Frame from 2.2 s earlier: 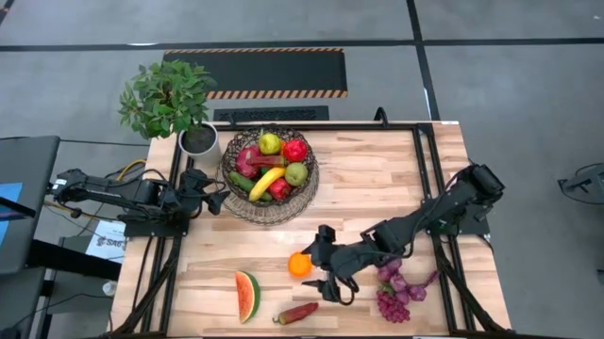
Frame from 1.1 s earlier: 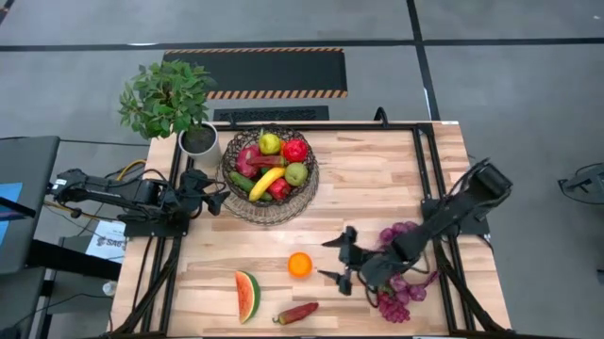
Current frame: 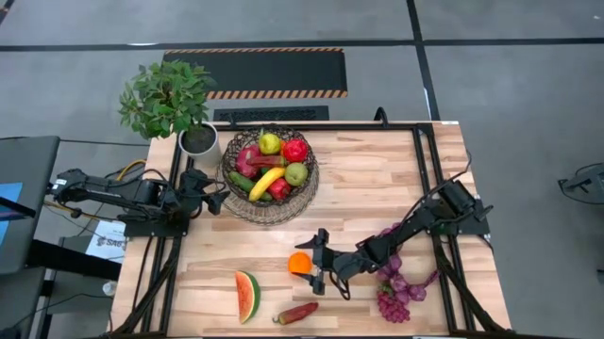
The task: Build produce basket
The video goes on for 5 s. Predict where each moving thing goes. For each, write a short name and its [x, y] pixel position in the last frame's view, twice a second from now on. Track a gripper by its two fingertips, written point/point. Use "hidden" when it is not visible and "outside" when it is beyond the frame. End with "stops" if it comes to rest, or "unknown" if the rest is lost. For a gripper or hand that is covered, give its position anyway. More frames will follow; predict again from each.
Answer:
orange: [300, 265] [300, 265] [300, 265] [300, 265] [300, 265] [299, 264] [299, 263] [296, 261] [290, 258] [283, 255] [273, 228]
robot's right gripper: [292, 274]/[295, 247] [292, 273]/[295, 247] [291, 271]/[294, 245] [291, 271]/[295, 245] [293, 271]/[297, 246] [292, 275]/[295, 249] [295, 275]/[298, 250] [296, 275]/[299, 251] [297, 273]/[300, 253] [286, 271]/[289, 250] [268, 241]/[272, 218]

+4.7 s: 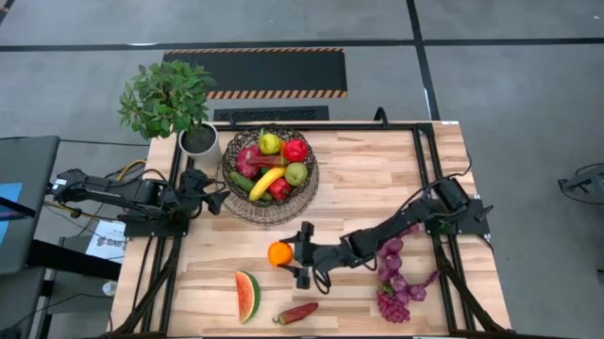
orange: [280, 253] [268, 211] [257, 176] [252, 170] [250, 176] stops
red chili pepper: [296, 314] [296, 314] [296, 314] [296, 314] [296, 314] [296, 314] [297, 313] [298, 309] [298, 293] [291, 272] [279, 203]
robot's right gripper: [278, 265]/[281, 244] [262, 219]/[268, 196] [250, 183]/[257, 164] [248, 176]/[259, 156] [255, 184]/[263, 160] [283, 300]/[281, 268] outside/[283, 310] [293, 324]/[293, 297] [292, 303]/[292, 283] [285, 282]/[285, 273] [268, 219]/[269, 209]

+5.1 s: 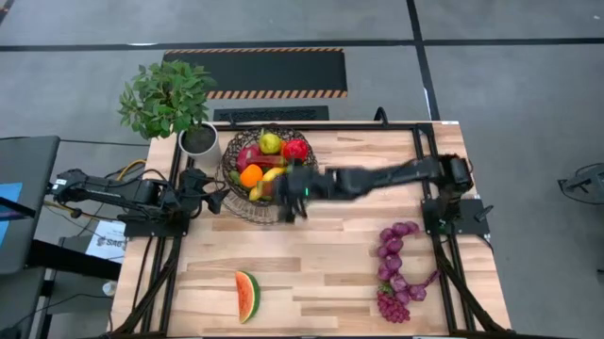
watermelon slice: [247, 296] [247, 296] [247, 296] [247, 296] [247, 296] [247, 296] [249, 290] [251, 283] [253, 279] [255, 272] [253, 229]
robot's right gripper: [267, 197]/[269, 187] [264, 180]/[266, 169] [261, 198]/[263, 178] [264, 272]/[255, 249] [261, 297]/[251, 274] [254, 317]/[239, 298] [262, 304]/[249, 286] [261, 291]/[255, 278] [258, 287]/[257, 284] [252, 287]/[252, 286] [249, 242]/[249, 242]

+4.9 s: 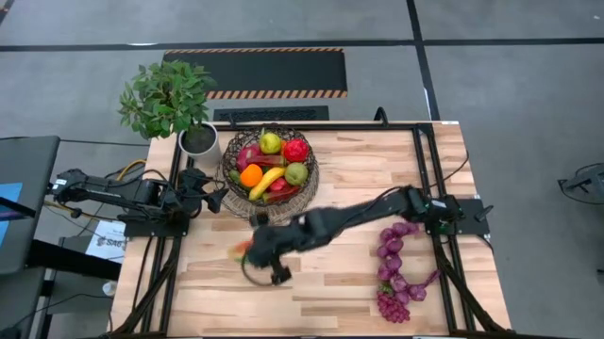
watermelon slice: [251, 247] [261, 157] [259, 164] [258, 171] [262, 179] stops
robot's right gripper: [250, 260]/[249, 259] [256, 170]/[256, 170] [252, 154]/[252, 154] [250, 178]/[250, 178] [263, 190]/[263, 190] [285, 192]/[285, 189] [347, 214]/[351, 199] [393, 253]/[406, 245] [385, 263]/[399, 257] [380, 272]/[391, 262] [382, 316]/[390, 303]

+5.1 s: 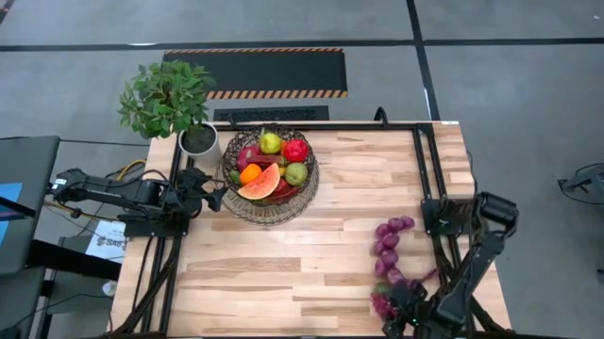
bunch of red grapes: [385, 304] [373, 295] [331, 256] [271, 187] [248, 151] [241, 148] [237, 153] stops
robot's right gripper: [381, 315]/[390, 302] [381, 305]/[386, 298] [333, 271]/[334, 269] [262, 179]/[264, 176] [243, 148]/[245, 146] [232, 156]/[241, 148] [244, 157]/[255, 146] [329, 193]/[340, 178] [381, 253]/[397, 243] [385, 264]/[400, 257] [381, 263]/[387, 260]

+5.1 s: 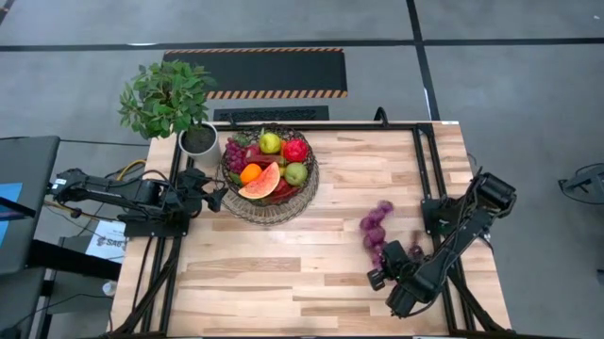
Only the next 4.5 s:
string of purple onions: [387, 245] [377, 245] [377, 245] [374, 242] [369, 241] [355, 243] [345, 244] stops
robot's right gripper: [382, 263]/[385, 261] [365, 249]/[365, 249] [368, 252]/[378, 245] [369, 266]/[382, 255] [375, 262]/[377, 260] [368, 252]/[368, 252] [346, 237]/[346, 237] [346, 253]/[354, 239] [338, 252]/[347, 234] [339, 258]/[347, 241]

